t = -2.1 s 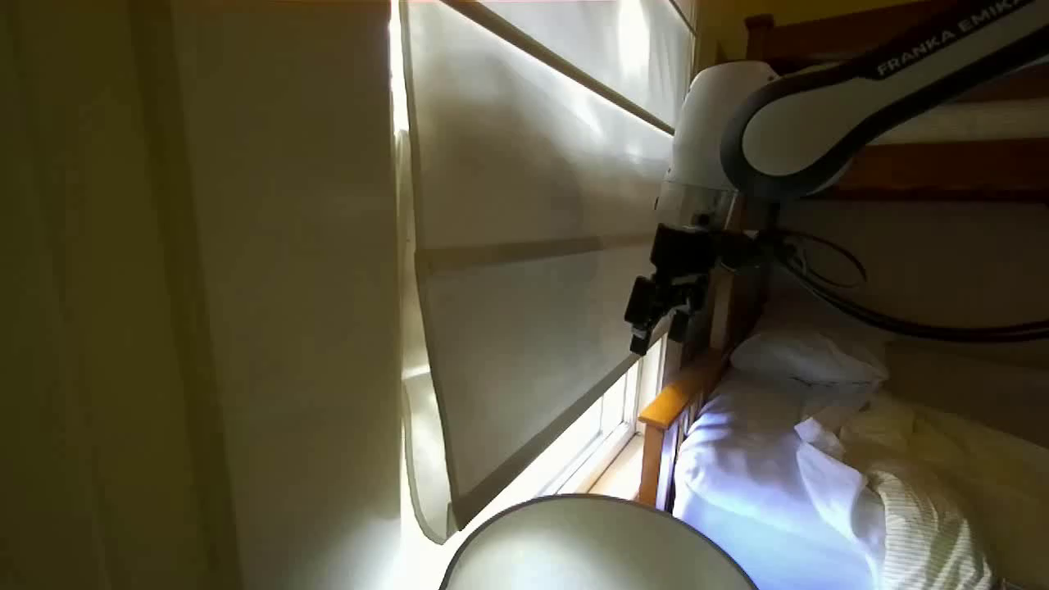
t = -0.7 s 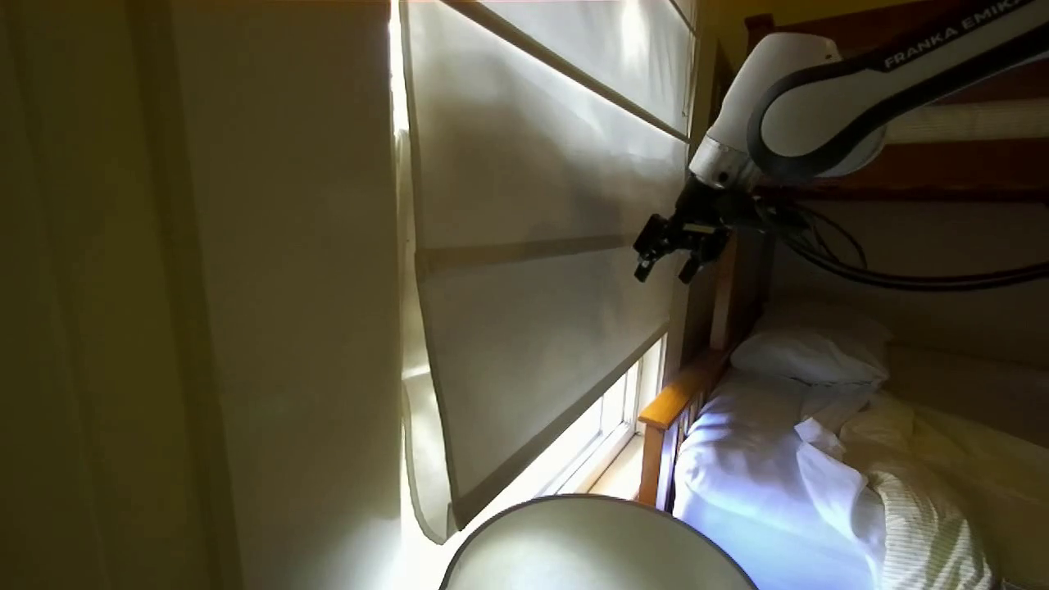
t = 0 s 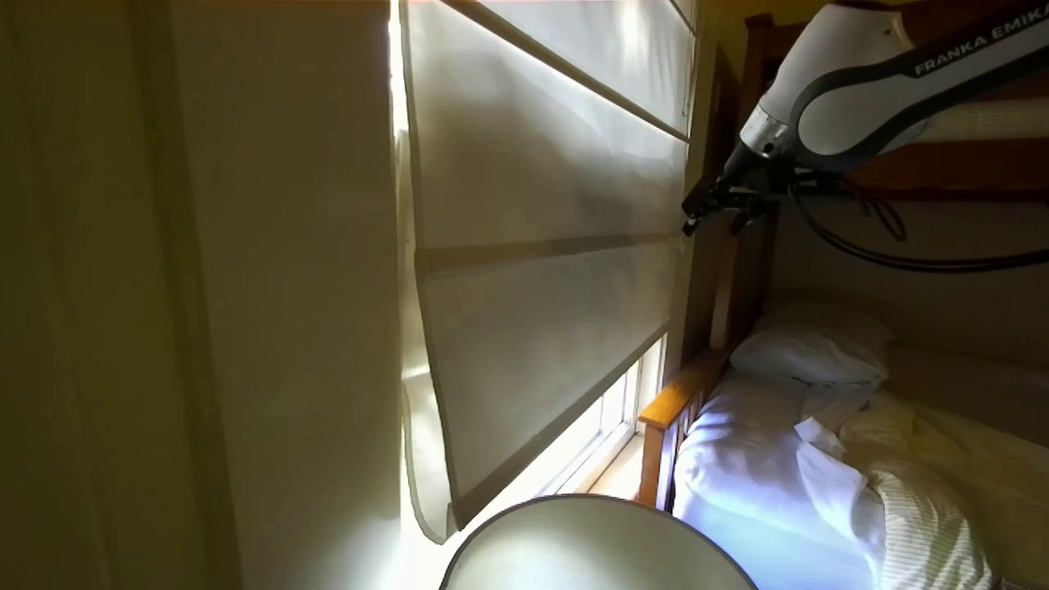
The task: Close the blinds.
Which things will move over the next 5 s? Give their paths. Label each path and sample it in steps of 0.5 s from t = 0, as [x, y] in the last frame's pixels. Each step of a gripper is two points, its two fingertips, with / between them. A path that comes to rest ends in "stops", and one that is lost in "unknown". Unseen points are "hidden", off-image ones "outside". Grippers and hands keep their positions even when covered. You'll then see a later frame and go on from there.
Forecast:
gripper: [730, 231]/[687, 232] [753, 223]/[718, 223] [773, 209]/[741, 202] [784, 207]/[755, 204] [765, 189]/[746, 187] [758, 196]/[745, 194] [752, 198]/[751, 200] [743, 199]/[740, 202] [707, 197]/[702, 200] [698, 205]/[691, 207] [685, 211]/[680, 211]

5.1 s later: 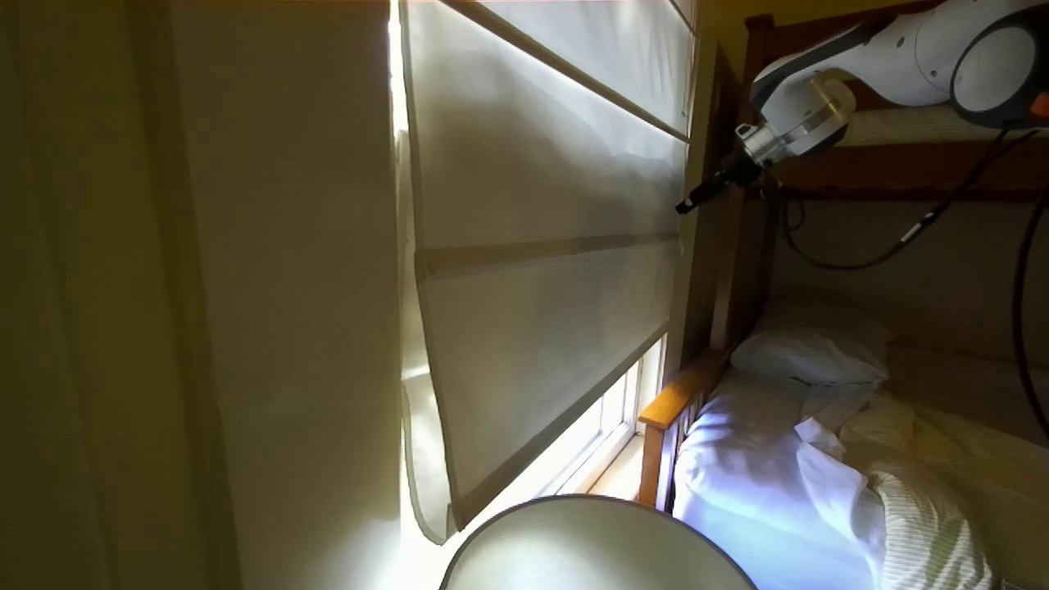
white pull cord with tassel: [687, 144] [687, 144] [688, 144] [697, 134] [711, 116] [705, 111] [698, 107] [675, 110] [681, 128] stops
gripper: [683, 211]/[679, 211] [679, 210]/[678, 210] [676, 214]/[676, 214] [713, 189]/[714, 189] [734, 130]/[735, 130] [737, 110]/[737, 110] [706, 114]/[706, 114] [664, 153]/[665, 152] [675, 169]/[677, 169] [681, 169]/[683, 168] [663, 176]/[665, 175]

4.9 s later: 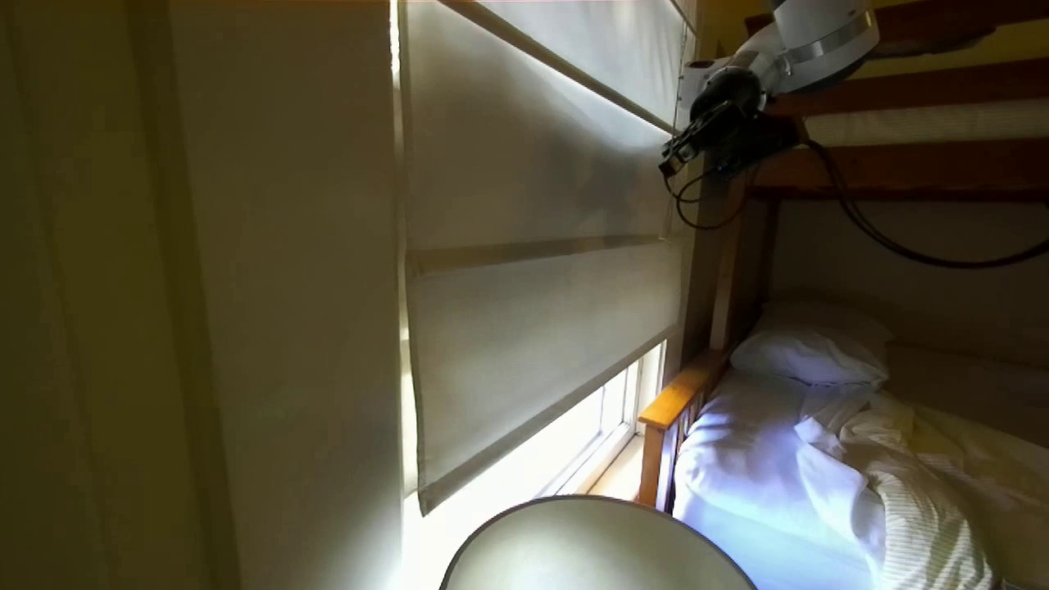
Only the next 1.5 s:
white fabric roman blind: [536, 220] [535, 222] [534, 232] [532, 255]
white pull cord with tassel: [675, 133] [682, 119] [684, 95] [678, 55]
gripper: [666, 175]/[668, 174] [663, 181]/[664, 180] [692, 86]/[693, 85] [668, 12]/[669, 12]

